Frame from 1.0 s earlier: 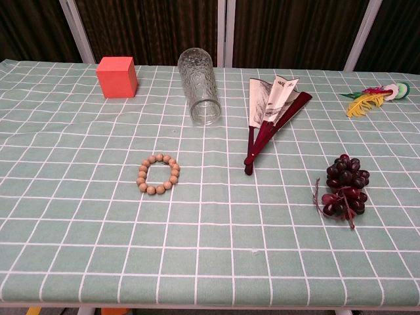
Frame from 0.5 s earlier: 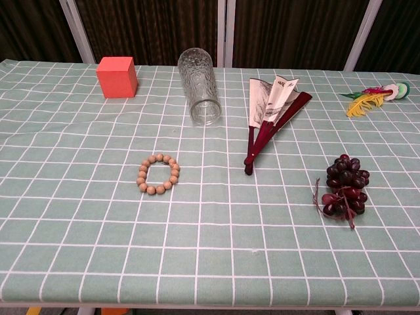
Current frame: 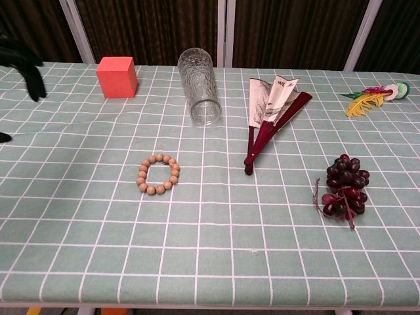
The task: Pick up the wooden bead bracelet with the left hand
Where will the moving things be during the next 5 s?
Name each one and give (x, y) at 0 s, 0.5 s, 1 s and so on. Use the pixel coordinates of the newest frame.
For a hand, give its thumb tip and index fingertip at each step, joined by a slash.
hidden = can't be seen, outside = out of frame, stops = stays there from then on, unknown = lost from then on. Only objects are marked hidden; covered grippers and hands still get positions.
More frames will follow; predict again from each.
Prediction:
wooden bead bracelet: (158, 174) (158, 174) (158, 174) (158, 174) (154, 172) (148, 158) (142, 110) (124, 102) (115, 99) (108, 99) (104, 103)
five-fingered robot hand: (10, 138)/(35, 100) (103, 184)/(135, 157) (127, 195)/(156, 174) (137, 195)/(156, 181) (142, 190)/(151, 181) (142, 166)/(147, 158) (129, 89)/(133, 94) (104, 65)/(121, 74) (108, 61)/(117, 74) (113, 66)/(113, 78) (112, 69)/(110, 79)

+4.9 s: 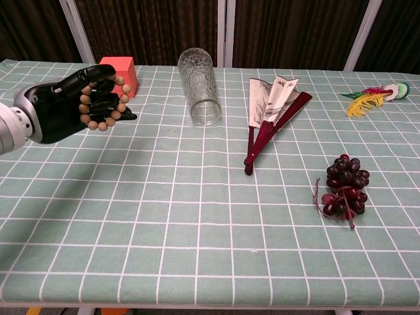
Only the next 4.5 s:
wooden bead bracelet: (104, 102) (102, 103) (99, 105) (97, 100) (98, 97) (107, 96) (120, 96) (121, 84) (120, 77) (118, 102)
five-fingered robot hand: (114, 70)/(110, 79) (106, 67)/(107, 80) (108, 72)/(105, 81) (101, 67)/(103, 78) (100, 67)/(106, 76) (108, 72)/(114, 77) (109, 77)/(130, 82) (81, 58)/(137, 71) (80, 43)/(131, 68) (91, 71)/(124, 98)

